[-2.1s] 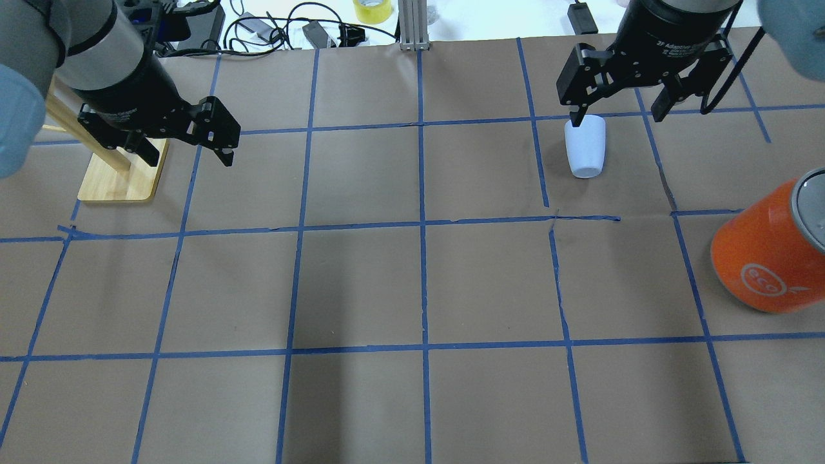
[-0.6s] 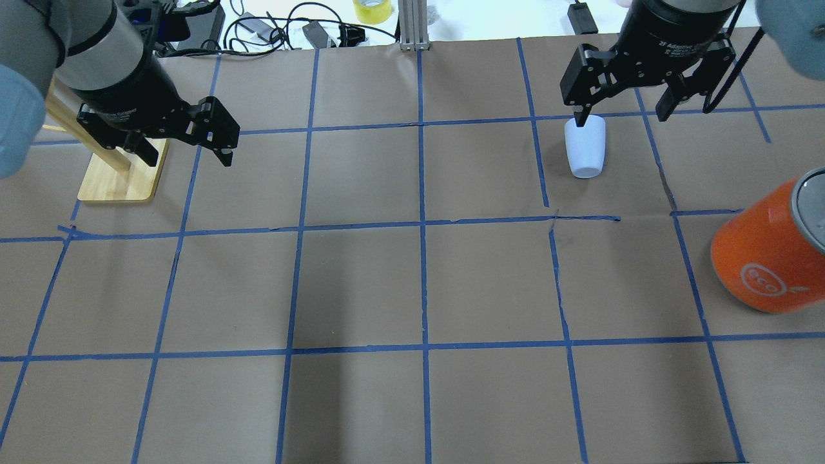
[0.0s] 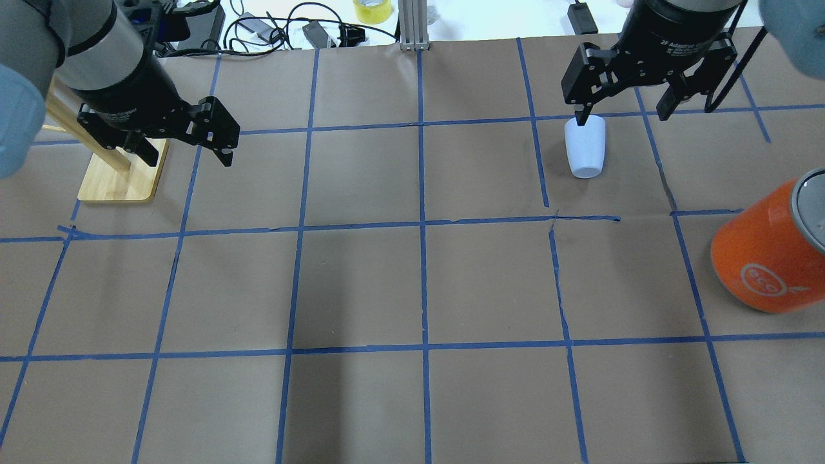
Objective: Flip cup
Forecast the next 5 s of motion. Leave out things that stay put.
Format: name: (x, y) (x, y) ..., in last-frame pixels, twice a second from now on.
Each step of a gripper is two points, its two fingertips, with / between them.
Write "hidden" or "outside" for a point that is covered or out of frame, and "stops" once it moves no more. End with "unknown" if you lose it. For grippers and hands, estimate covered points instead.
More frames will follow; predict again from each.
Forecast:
pale blue cup: (585, 146) (585, 146) (585, 146) (585, 146) (585, 146) (586, 146) (587, 147) (588, 146) (585, 138) (582, 129) (544, 131)
robot's right gripper: (581, 119)/(656, 115) (581, 120)/(656, 116) (568, 111)/(632, 110) (576, 117)/(633, 120) (577, 128)/(628, 134) (570, 137)/(618, 143) (566, 144)/(612, 149) (570, 147)/(615, 152) (574, 146)/(614, 151) (572, 134)/(609, 132) (532, 129)/(563, 114)

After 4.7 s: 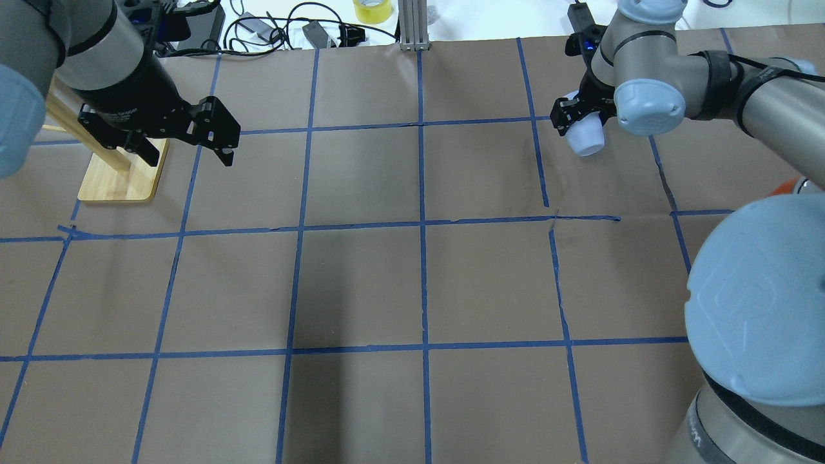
pale blue cup: (581, 126) (523, 133) (464, 141) (415, 166) (389, 189) (376, 206) (369, 214) stops
robot's left gripper: (160, 161)/(228, 160) (160, 161)/(228, 160) (159, 161)/(227, 160) (159, 161)/(227, 160) (159, 161)/(227, 160) (159, 161)/(227, 160) (159, 161)/(227, 160) (160, 164)/(228, 162) (158, 162)/(226, 163) (176, 170)/(235, 167) (253, 184)/(295, 173)
robot's right gripper: (563, 130)/(598, 123) (510, 134)/(538, 115) (453, 159)/(472, 131) (411, 184)/(420, 150) (387, 207)/(386, 172) (377, 223)/(373, 189) (374, 229)/(369, 195) (370, 224)/(365, 182) (374, 207)/(378, 162) (428, 176)/(449, 133) (499, 158)/(545, 131)

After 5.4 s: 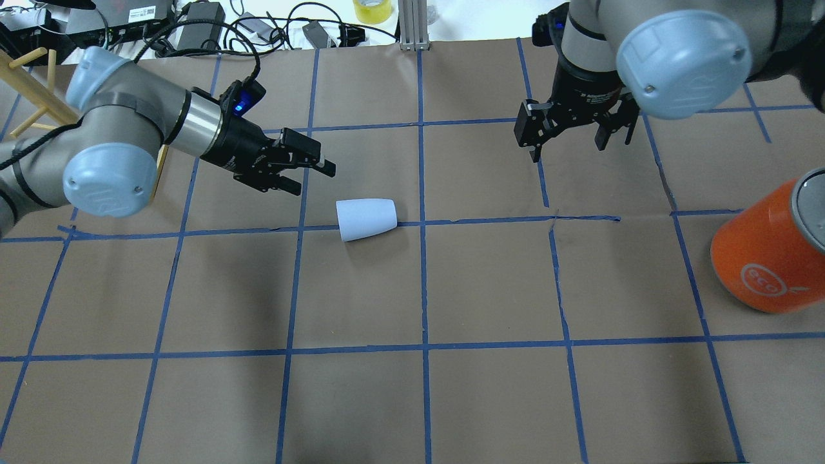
pale blue cup: (366, 218) (366, 218) (366, 218) (366, 218) (366, 218) (367, 217) (370, 214) (368, 203) (304, 184) (249, 170) (233, 155)
robot's left gripper: (299, 189)/(331, 171) (322, 198)/(349, 179) (323, 214)/(348, 189) (329, 221)/(354, 192) (340, 217)/(362, 187) (354, 215)/(375, 190) (367, 205)/(376, 194) (374, 186)/(375, 184) (320, 173)/(323, 172) (259, 166)/(262, 166) (247, 148)/(250, 148)
robot's right gripper: (536, 156)/(595, 145) (560, 135)/(628, 137) (595, 125)/(675, 126) (591, 172)/(665, 172) (575, 248)/(641, 248) (571, 271)/(633, 270) (569, 293)/(630, 292) (569, 228)/(631, 227) (575, 190)/(641, 189) (589, 173)/(661, 171) (620, 165)/(696, 153)

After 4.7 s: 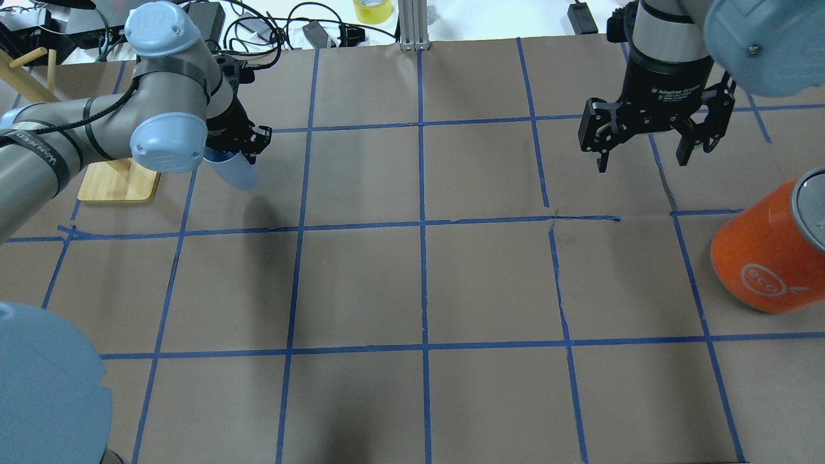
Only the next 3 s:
pale blue cup: (231, 165) (234, 149) stops
robot's left gripper: (250, 161)/(252, 161) (249, 143)/(251, 143) (253, 146)/(256, 146) (230, 138)/(266, 142) (196, 132)/(250, 136) (171, 140)/(237, 146) (166, 139)/(235, 145)
robot's right gripper: (602, 168)/(675, 162) (627, 161)/(706, 148) (623, 157)/(706, 142) (581, 148)/(655, 136) (594, 122)/(665, 124) (615, 121)/(690, 121) (582, 137)/(656, 130)

